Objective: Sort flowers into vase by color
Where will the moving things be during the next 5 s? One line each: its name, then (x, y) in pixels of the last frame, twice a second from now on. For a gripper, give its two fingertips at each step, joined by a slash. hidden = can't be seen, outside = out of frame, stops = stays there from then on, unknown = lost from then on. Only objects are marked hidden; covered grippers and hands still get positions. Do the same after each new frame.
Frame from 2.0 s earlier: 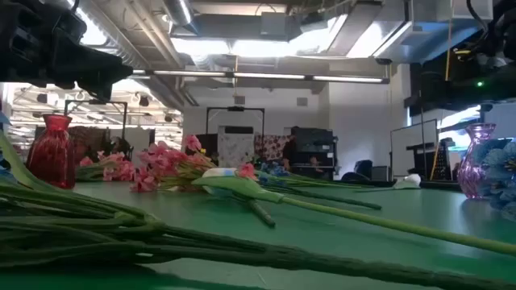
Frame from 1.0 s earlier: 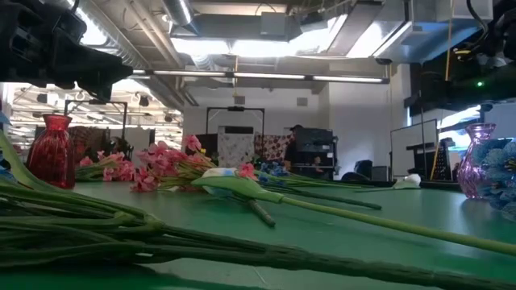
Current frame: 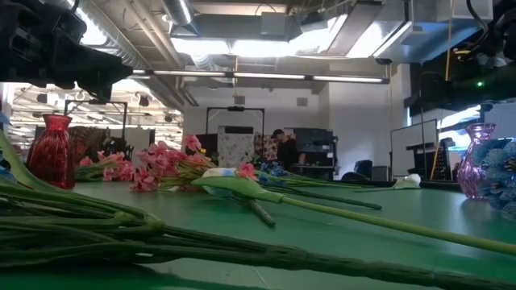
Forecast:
left gripper: (133, 70)/(123, 60) (133, 70)/(123, 60) (146, 46)/(139, 32) (162, 49)/(164, 37) (147, 83)/(159, 76) (112, 117)/(134, 114) (78, 151)/(110, 152) (76, 164)/(102, 165) (81, 169)/(99, 171) (80, 170)/(92, 171) (80, 171)/(86, 172)

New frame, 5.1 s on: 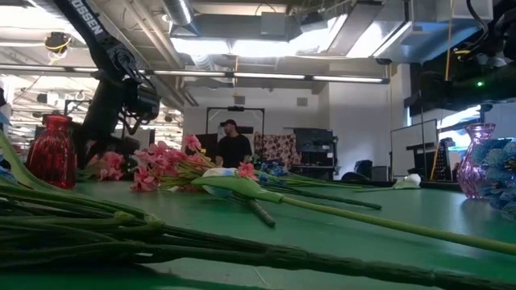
pink flower bunch with thin stems: (90, 168) (139, 139) (187, 109) (235, 79) (199, 149) (193, 167) (193, 168) (195, 166) (186, 126) (116, 12) (113, 5)
white calla lily with long green stem: (300, 203) (300, 203) (300, 203) (300, 203) (300, 203) (301, 202) (304, 202) (308, 203) (317, 206) stops
left gripper: (80, 171)/(85, 172) (125, 135)/(130, 134) (171, 99)/(176, 97) (216, 63)/(222, 60) (146, 105)/(154, 103) (126, 152)/(139, 150) (129, 175)/(143, 173) (138, 183)/(149, 181) (153, 131)/(160, 128) (153, 0)/(160, 0) outside

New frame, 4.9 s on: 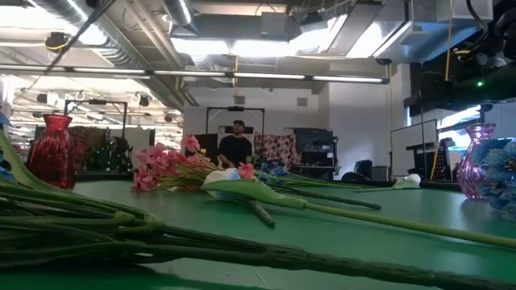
pink flower bunch with thin stems: (113, 4) (115, 7) (116, 10) (123, 16) (130, 22) (132, 19) (132, 26) (133, 42) (134, 49) (134, 52) (134, 56)
left gripper: outside outside (125, 0)/(131, 0) (126, 9)/(131, 7) (127, 17)/(132, 13) (127, 14)/(132, 9) (124, 25)/(129, 21) (125, 30)/(135, 27) (119, 22)/(130, 20) (111, 11)/(122, 10) (103, 0)/(113, 0)

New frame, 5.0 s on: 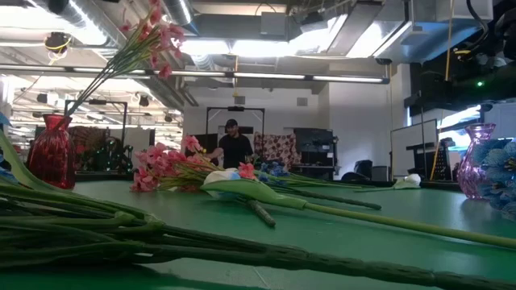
pink flower bunch with thin stems: (134, 56) (134, 56) (134, 56) (134, 56) (134, 56) (135, 56) (131, 54) (114, 45) (85, 39) (73, 40) (66, 45)
left gripper: (103, 0)/(113, 0) (90, 29)/(98, 24) (105, 32)/(111, 24) (126, 32)/(133, 24) (131, 36)/(141, 29) (143, 38)/(154, 35) (140, 37)/(146, 34) (119, 25)/(124, 21) (91, 19)/(98, 15) (72, 14)/(83, 10) (63, 4)/(77, 0)

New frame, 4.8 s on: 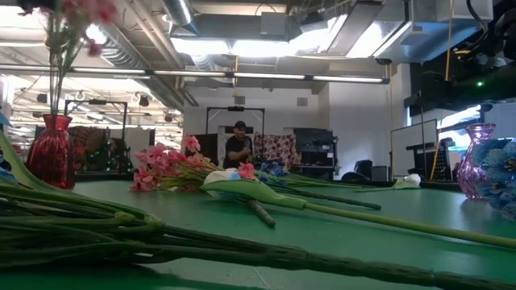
pink flower bunch with thin stems: (66, 42) (67, 50) (61, 55) (35, 52) stops
right gripper: (403, 104)/(405, 100) (403, 104)/(405, 100) (403, 104)/(405, 100) (402, 100)/(404, 96) (399, 83)/(401, 79) (396, 66)/(398, 62) (354, 61)/(356, 58) (299, 77)/(296, 68) (271, 117)/(260, 99) (260, 180)/(248, 173) (258, 187)/(252, 184)

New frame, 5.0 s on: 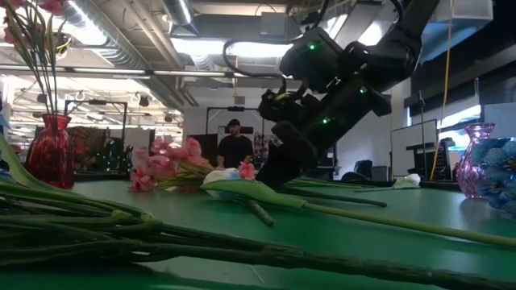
pink flower bunch with thick dark stem: (201, 172) hidden hidden hidden hidden hidden hidden hidden hidden (126, 10) (114, 11)

